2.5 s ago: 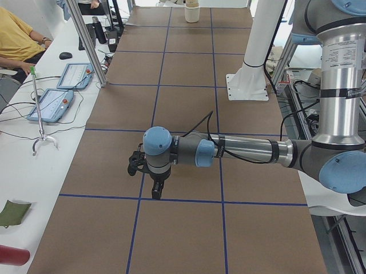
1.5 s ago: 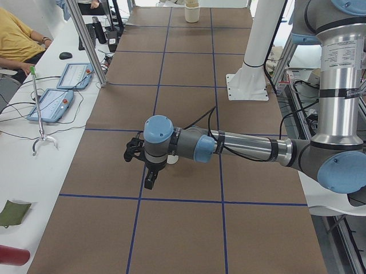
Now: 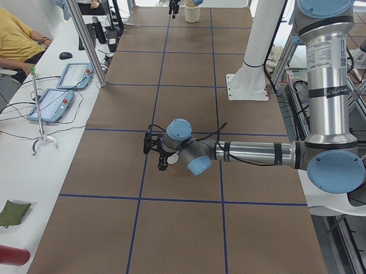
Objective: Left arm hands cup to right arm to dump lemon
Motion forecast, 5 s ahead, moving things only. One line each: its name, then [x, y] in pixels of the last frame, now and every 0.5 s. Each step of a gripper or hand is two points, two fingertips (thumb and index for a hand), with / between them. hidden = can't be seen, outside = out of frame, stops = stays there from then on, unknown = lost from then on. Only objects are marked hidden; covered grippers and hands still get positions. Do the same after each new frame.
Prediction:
white cup with handle: [170, 156] [170, 156] [170, 156] [169, 149] [164, 121] [159, 97] [151, 78] [148, 64] [152, 58] [156, 57] [159, 56]
robot's left gripper: [160, 166]/[161, 149] [168, 165]/[168, 149] [169, 164]/[169, 153] [170, 152]/[170, 151] [169, 126]/[169, 126] [158, 97]/[158, 97] [151, 80]/[151, 79] [148, 65]/[148, 65] [153, 60]/[153, 59] [157, 59]/[157, 59] [159, 58]/[159, 58]
robot's right gripper: [173, 19]/[170, 15] [174, 21]/[170, 17] [174, 21]/[170, 17] [174, 21]/[170, 17] [169, 22]/[164, 18] [160, 27]/[153, 23] [157, 44]/[149, 38] [163, 55]/[155, 47] [170, 59]/[161, 51] stops

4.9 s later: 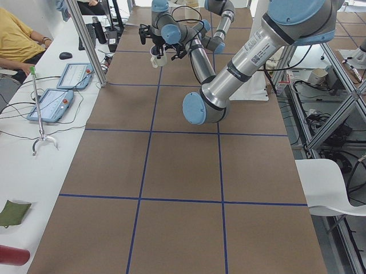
white cup with handle: [158, 56] [160, 55] [163, 54] [164, 53] [165, 53] [166, 53] [164, 53] [161, 53] hidden hidden [160, 20]
human hand on the left: [34, 66]/[29, 75] [34, 66]/[29, 75] [34, 66]/[29, 75] [34, 66]/[29, 75] [34, 66]/[29, 75] [34, 66]/[29, 75] [34, 66]/[29, 75] [34, 66]/[29, 75] [31, 68]/[28, 75] [29, 70]/[27, 76] [28, 71]/[27, 77]
robot's left gripper: [159, 59]/[159, 58] [161, 57]/[161, 57] [163, 57]/[163, 57] [165, 55]/[165, 54] [167, 54]/[166, 54] [167, 55]/[166, 48] [160, 58]/[160, 47] [148, 77]/[153, 67] [137, 100]/[145, 90] [124, 125]/[136, 112] [118, 157]/[132, 141]
robot's right gripper: [171, 59]/[163, 51] [171, 59]/[163, 51] [170, 59]/[162, 51] [170, 59]/[162, 51] [170, 59]/[162, 51] [170, 59]/[163, 51] [168, 56]/[161, 50] [162, 57]/[157, 50] [161, 57]/[157, 50] [160, 44]/[157, 37] [165, 23]/[162, 18]

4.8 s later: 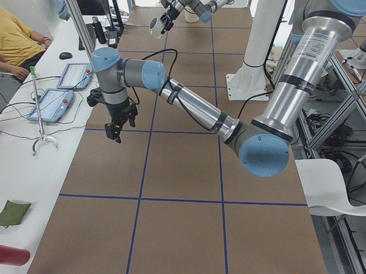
white cup with handle: [156, 27] [165, 10] [172, 4] hidden hidden hidden hidden hidden hidden hidden hidden
human hand on the left: [28, 71]/[26, 77] [29, 71]/[27, 77] [29, 71]/[27, 77] [29, 70]/[28, 76] [30, 68]/[28, 74] [36, 61]/[37, 64] [37, 61]/[41, 62] stops
human hand on the right: [46, 46]/[50, 47] [46, 46]/[50, 47] [46, 46]/[50, 47] [48, 43]/[52, 43] [51, 39]/[55, 37] [59, 32]/[63, 30] [61, 30]/[64, 29] [58, 32]/[61, 30] [55, 35]/[57, 33] [47, 47]/[50, 46] [41, 56]/[45, 55]
robot's left gripper: [119, 142]/[133, 127] [118, 173]/[133, 156] [127, 184]/[138, 164] [127, 181]/[138, 161] [126, 176]/[138, 157] [125, 173]/[137, 154] [124, 171]/[136, 152] [123, 170]/[135, 151] stops
robot's right gripper: [162, 33]/[159, 27] [169, 14]/[166, 10] [177, 6]/[175, 3] outside outside outside outside outside outside stops

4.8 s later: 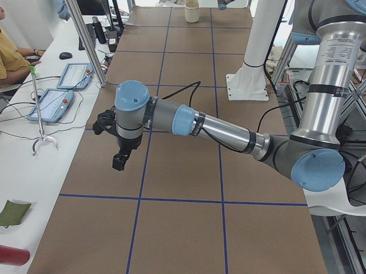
robot's left gripper: [121, 168]/[134, 149] [121, 168]/[134, 149] [121, 168]/[134, 149] [121, 168]/[134, 149] [121, 168]/[134, 149] [121, 168]/[134, 150] [122, 169]/[134, 150] [122, 170]/[134, 151] [124, 171]/[136, 152] [124, 173]/[136, 154] [125, 175]/[137, 156]
robot's right gripper: outside outside outside outside outside outside outside outside outside outside/[205, 3] [205, 2]/[201, 2]

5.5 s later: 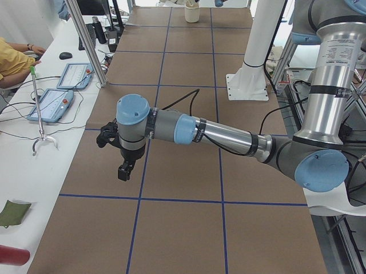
white cup with handle: [189, 2] [173, 8] [158, 14] [147, 23] [145, 41] [146, 48] [145, 53] [145, 57] [146, 60] [150, 61] [152, 62]
robot's left gripper: [127, 178]/[138, 158] [127, 178]/[138, 158] [126, 176]/[138, 157] [124, 164]/[135, 145] [121, 131]/[129, 115] [132, 100]/[135, 84] [139, 79]/[139, 64] [145, 69]/[143, 56] [150, 66]/[148, 57] [151, 65]/[149, 58] [154, 65]/[153, 59]
robot's right gripper: [195, 1]/outside outside [157, 7]/[154, 3] [150, 31]/[147, 26] [149, 48]/[145, 42] [149, 57]/[147, 49] [148, 64]/[146, 56] [146, 66]/[144, 57] [151, 67]/[149, 58] [155, 68]/[153, 59] [156, 68]/[154, 58]

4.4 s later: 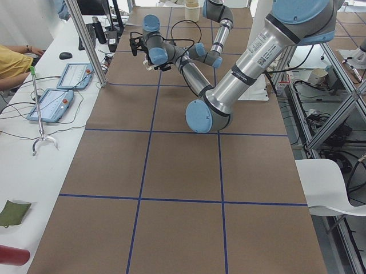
robot's left gripper: [150, 65]/[149, 58] [153, 65]/[152, 59] [155, 65]/[154, 59] [156, 65]/[154, 60] [156, 66]/[154, 61] [156, 66]/[155, 62] [156, 66]/[155, 62] stops
robot's right gripper: [154, 68]/[152, 58] [155, 68]/[154, 59] [156, 69]/[154, 59] [157, 69]/[155, 59] [158, 69]/[156, 59] [158, 69]/[156, 58] [158, 68]/[155, 58] [158, 68]/[155, 57] [160, 69]/[157, 57] [164, 69]/[161, 57] [173, 70]/[169, 59]

